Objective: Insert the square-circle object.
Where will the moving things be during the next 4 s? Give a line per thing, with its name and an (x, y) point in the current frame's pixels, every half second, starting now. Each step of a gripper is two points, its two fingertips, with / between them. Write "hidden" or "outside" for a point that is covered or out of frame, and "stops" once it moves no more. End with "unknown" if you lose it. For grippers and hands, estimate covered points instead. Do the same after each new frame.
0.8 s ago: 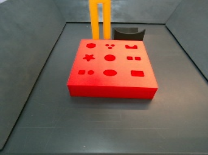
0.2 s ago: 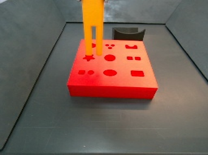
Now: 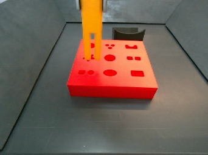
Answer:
orange two-pronged peg: (92, 28) (90, 32) (87, 38) (85, 42) (83, 43) (83, 44) (82, 45) (84, 52) (85, 60)
gripper: (101, 9)/(82, 8) (100, 14)/(81, 13) (94, 26)/(77, 26) (92, 29)/(75, 28) (91, 31)/(74, 30) (90, 31)/(73, 31) (90, 32)/(73, 31) (92, 45)/(77, 43) (93, 52)/(78, 50)

